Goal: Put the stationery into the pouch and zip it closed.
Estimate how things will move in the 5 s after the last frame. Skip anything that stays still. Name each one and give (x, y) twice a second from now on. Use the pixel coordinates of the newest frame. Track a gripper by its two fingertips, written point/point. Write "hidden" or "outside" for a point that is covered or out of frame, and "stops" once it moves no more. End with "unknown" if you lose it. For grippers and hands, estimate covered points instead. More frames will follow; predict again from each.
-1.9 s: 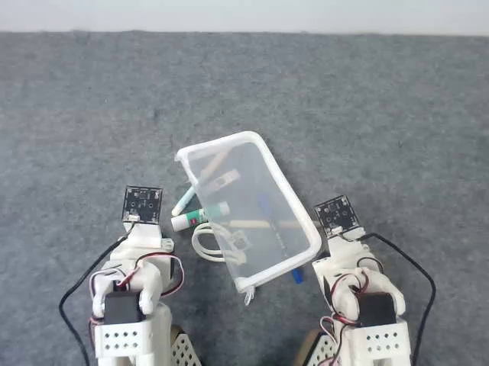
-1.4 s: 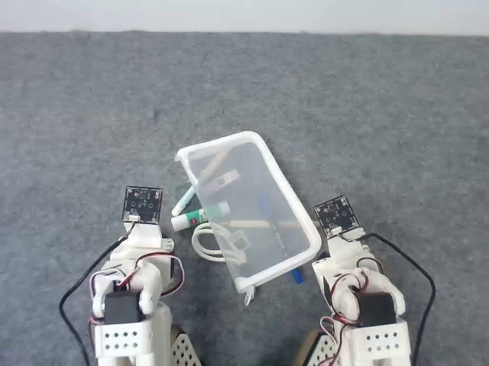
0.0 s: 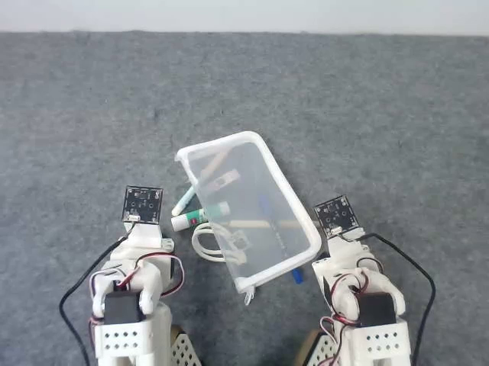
translucent white mesh zipper pouch: (247, 210) (247, 210) (247, 210) (247, 210) (247, 210) (245, 207) (233, 190) (213, 159) (198, 138) (198, 134) (199, 128)
coiled white cable: (220, 243) (220, 243) (220, 243) (220, 243) (220, 243) (219, 242) (220, 238) (224, 229) (227, 218) (231, 208) (236, 205)
right gripper: (325, 241)/(332, 239) (331, 237)/(338, 235) (337, 232)/(344, 230) (340, 229)/(348, 228) (313, 235)/(327, 232) (273, 248)/(292, 238) (257, 239)/(276, 227) (252, 189)/(267, 182) (251, 162)/(264, 158) (255, 172)/(265, 170) (261, 180)/(269, 179)

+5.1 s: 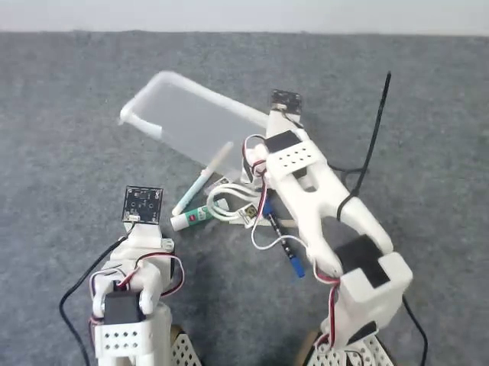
translucent white mesh zipper pouch: (199, 127) (205, 120) (206, 128) (199, 127) (196, 127) (193, 129) (193, 131) (192, 134) (191, 136) (190, 137) (188, 139)
coiled white cable: (237, 204) (243, 215) (242, 218) (235, 226) (234, 224) (233, 221) (230, 222) (227, 223) (225, 225) (224, 232) (222, 238)
blue and black marker pen: (282, 235) (294, 235) (292, 230) (292, 233) (293, 232) (293, 232) hidden hidden hidden hidden hidden
left gripper: (148, 232)/(154, 232) (148, 232)/(154, 232) (148, 232)/(154, 232) (148, 232)/(154, 232) (148, 232)/(154, 232) (148, 229)/(158, 229) (149, 215)/(176, 215) (150, 200)/(195, 202) (150, 189)/(207, 189) (142, 186)/(198, 181) (134, 184)/(188, 174)
right gripper: (263, 181)/(270, 181) (266, 193)/(274, 192) (264, 194)/(272, 193) (244, 183)/(251, 180) (233, 171)/(240, 167) (224, 161)/(230, 156) (220, 162)/(227, 157) (217, 163)/(223, 158) (213, 165)/(220, 160) (209, 171)/(216, 166) (206, 178)/(212, 173)

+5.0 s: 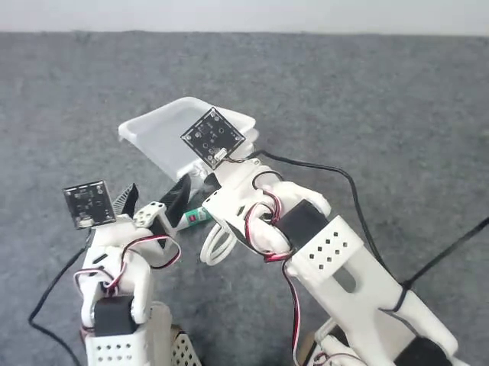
translucent white mesh zipper pouch: (188, 139) (180, 145) (167, 149) (174, 151) (181, 157) (173, 164) (166, 171) (160, 176) (158, 176) stops
coiled white cable: (222, 238) (234, 232) (249, 222) (251, 229) (250, 241) (245, 243) (241, 246) (237, 248) stops
left gripper: (134, 184)/(188, 174) (132, 185)/(157, 180) (118, 186)/(124, 185) (117, 188)/(136, 186) (114, 190)/(149, 189) (112, 191)/(137, 192) (109, 192)/(124, 194) (107, 193)/(115, 196) (104, 194)/(113, 197) (101, 195)/(110, 198) (100, 195)/(109, 198)
right gripper: (206, 178)/(212, 173) (216, 172)/(222, 167) (234, 159)/(240, 155) (236, 165)/(242, 160) (235, 174)/(244, 168) (239, 178)/(253, 169) (244, 181)/(263, 170) (246, 189)/(268, 175) (244, 202)/(267, 187) (242, 214)/(266, 198) (243, 222)/(266, 205)

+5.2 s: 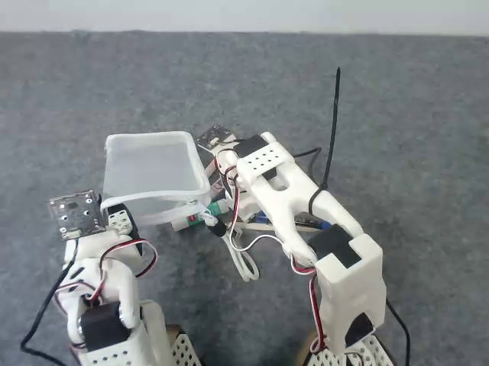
translucent white mesh zipper pouch: (154, 177) (154, 177) (154, 177) (154, 177) (155, 171) (157, 161) (158, 149) (179, 146) (174, 142) stops
coiled white cable: (235, 248) (235, 248) (235, 248) (235, 248) (234, 247) (231, 245) (222, 233) (232, 203) (231, 191) hidden hidden
blue and black marker pen: (289, 220) (289, 218) (290, 217) hidden hidden hidden (287, 185) (290, 174) (255, 141) (225, 131) (199, 128)
left gripper: (100, 195)/(109, 198) (100, 195)/(109, 198) (100, 195)/(109, 198) (100, 195)/(109, 198) (99, 187)/(108, 190) (97, 173)/(106, 175) (94, 154)/(103, 156) (119, 145)/(127, 144) (117, 145)/(125, 143) stops
right gripper: (244, 224)/(266, 207) (258, 227)/(275, 210) (266, 222)/(276, 210) (267, 219)/(275, 211) (268, 206)/(276, 200) (269, 186)/(278, 181) (274, 165)/(283, 161) (276, 152)/(287, 148) (237, 115)/(254, 110) (205, 106)/(224, 99) (177, 105)/(195, 98)

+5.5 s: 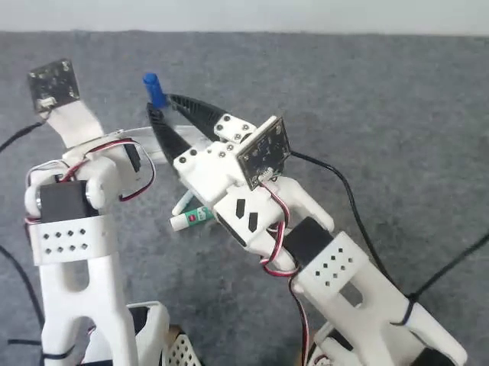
translucent white mesh zipper pouch: (170, 143) (170, 143) (170, 143) (170, 143) (154, 138) (134, 138) (110, 138) stops
blue and black marker pen: (173, 124) (176, 133) (175, 149) (175, 150) (158, 146) (138, 146) (115, 145) stops
beige pen: hidden hidden hidden hidden hidden hidden hidden (266, 230) (263, 235) (260, 241) (258, 246)
left gripper: (115, 145)/(123, 143) (115, 145)/(123, 143) (115, 145)/(123, 143) (115, 145)/(123, 143) (99, 143)/(107, 140) (81, 147)/(89, 144) (60, 151)/(67, 147) stops
right gripper: (149, 104)/(167, 96) (164, 119)/(181, 112) (173, 132)/(191, 115) (167, 146)/(186, 127) (183, 173)/(202, 155) (208, 206)/(224, 187) (223, 224)/(239, 206) (229, 234)/(244, 217) (234, 236)/(248, 221) (239, 239)/(251, 225) (241, 242)/(252, 229)

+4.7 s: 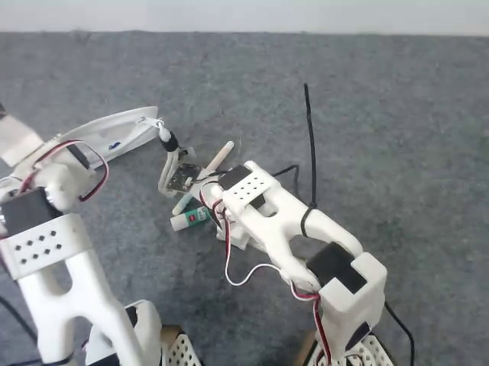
translucent white mesh zipper pouch: (109, 138) (109, 138) (109, 138) (109, 138) (109, 138) (109, 138) (109, 138) (109, 138) (111, 138) (123, 137) (138, 136)
blue and black marker pen: (115, 145) (115, 145) (115, 145) (115, 145) (115, 145) (115, 145) (115, 145) (115, 145) (116, 145) (128, 146) (144, 146)
beige pen: (258, 243) (258, 248) (258, 253) (257, 256) (257, 251) (257, 247) (234, 223) (189, 190) (150, 152) (135, 123) (142, 117)
left gripper: (60, 153)/(66, 149) (60, 153)/(66, 149) (60, 153)/(66, 149) (60, 153)/(66, 149) (60, 153)/(66, 149) (60, 153)/(66, 149) (60, 153)/(66, 149) (60, 153)/(66, 149) (62, 153)/(68, 149) (74, 149)/(81, 146) (90, 146)/(98, 143)
right gripper: (241, 240)/(253, 226) (241, 243)/(251, 231) (241, 245)/(250, 236) (240, 245)/(247, 238) (235, 235)/(243, 228) (230, 226)/(238, 218) (209, 198)/(223, 190) (166, 163)/(187, 153) (132, 128)/(156, 117) (123, 100)/(149, 90) (131, 92)/(158, 83)

